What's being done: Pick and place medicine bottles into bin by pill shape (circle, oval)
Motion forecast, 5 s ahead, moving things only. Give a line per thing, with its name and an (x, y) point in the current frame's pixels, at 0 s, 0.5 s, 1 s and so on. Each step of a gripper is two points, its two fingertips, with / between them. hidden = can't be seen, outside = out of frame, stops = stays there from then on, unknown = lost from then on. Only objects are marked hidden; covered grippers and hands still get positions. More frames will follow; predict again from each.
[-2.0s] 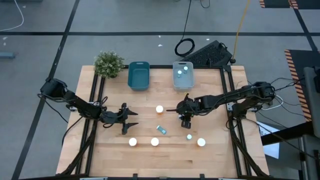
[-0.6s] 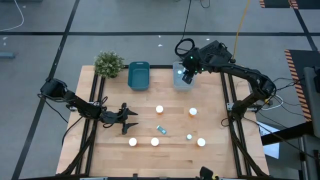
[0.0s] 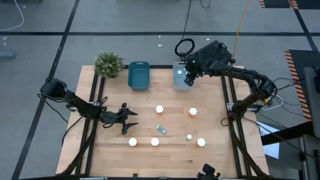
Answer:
robot's right gripper: (186, 75)/(187, 72) (185, 77)/(187, 75) (185, 77)/(187, 74) (184, 74)/(186, 70) (183, 78)/(185, 74) (182, 97)/(184, 91) (181, 111)/(182, 105) (173, 121)/(175, 115) (165, 127)/(166, 121) (162, 131)/(163, 124) (161, 132)/(162, 125)

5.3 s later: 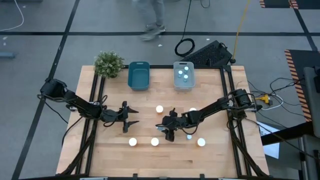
small blue bottle with white cap: (162, 129) (162, 127) (159, 123) (150, 118) (152, 116) (153, 116) (153, 116) (153, 116) (153, 115) stops
robot's left gripper: (139, 113)/(139, 121) (139, 113)/(139, 121) (140, 113)/(140, 122) (142, 113)/(141, 123) (147, 112)/(146, 122) (154, 112)/(152, 123) (155, 114)/(154, 122) (155, 115)/(155, 119) stops
robot's right gripper: (162, 131)/(163, 125) (162, 128)/(163, 125) (159, 125)/(160, 122) (151, 121)/(151, 117) (153, 118)/(154, 114) (154, 118)/(154, 113) (154, 118)/(154, 113) (153, 117)/(154, 112) (154, 120)/(155, 110) (154, 116)/(154, 111) (154, 115)/(154, 112)

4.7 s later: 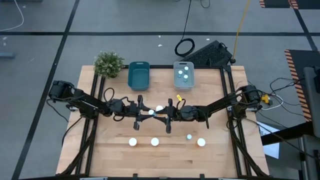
small blue bottle with white cap: (153, 113) (152, 113) (152, 112) (152, 112) (152, 112) (152, 114) (151, 116) (151, 118) (150, 120) stops
robot's left gripper: (155, 112)/(154, 116) (155, 112)/(154, 120) (155, 112)/(154, 120) (155, 112)/(155, 118) (155, 112)/(155, 116) (155, 113)/(155, 117) (154, 117)/(153, 120) (151, 121)/(150, 124) stops
robot's right gripper: (154, 115)/(154, 112) (154, 115)/(154, 112) (154, 115)/(154, 111) (154, 115)/(154, 111) (154, 115)/(154, 111) (156, 120)/(157, 112) (163, 117)/(165, 109) (154, 120)/(155, 111) (150, 122)/(151, 114) (148, 123)/(149, 115) (149, 122)/(149, 117)

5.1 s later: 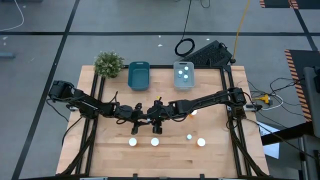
small blue bottle with white cap: (150, 120) (151, 120) hidden hidden hidden hidden hidden (179, 80) stops
robot's left gripper: (150, 120)/(150, 124) (150, 118)/(150, 123) (150, 115)/(150, 125) stops
robot's right gripper: (149, 122)/(149, 117) (149, 122)/(149, 117) (154, 116)/(154, 112) (165, 90)/(166, 86) (174, 75)/(176, 72) (176, 79)/(178, 76) (177, 81)/(179, 78) (177, 80)/(180, 76) (179, 84)/(182, 80) (182, 113)/(184, 107) (189, 137)/(191, 129)

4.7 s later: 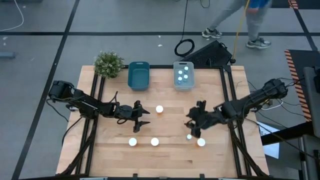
robot's right gripper: (185, 123)/(187, 116) (190, 141)/(192, 134) (189, 139)/(190, 131) (188, 140)/(189, 133) (188, 140)/(189, 134) (188, 138)/(189, 135) (185, 130)/(186, 126) (182, 107)/(183, 104) (183, 87)/(185, 84) (187, 79)/(189, 76) (187, 81)/(188, 78)

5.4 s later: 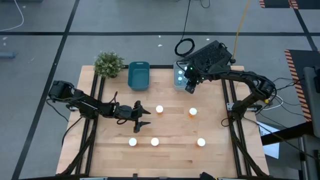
robot's left gripper: (151, 114)/(151, 123) (151, 114)/(151, 122) (151, 114)/(151, 122) (151, 114)/(151, 122) (152, 114)/(152, 123) (154, 110)/(154, 119) (153, 102)/(154, 112) (161, 106)/(160, 117) (161, 103)/(161, 114) stops
robot's right gripper: (186, 83)/(188, 81) (186, 84)/(188, 81) (185, 85)/(187, 81) (185, 84)/(187, 80) (187, 81)/(190, 77) (188, 90)/(191, 85) (194, 94)/(196, 88) (195, 96)/(196, 90) stops

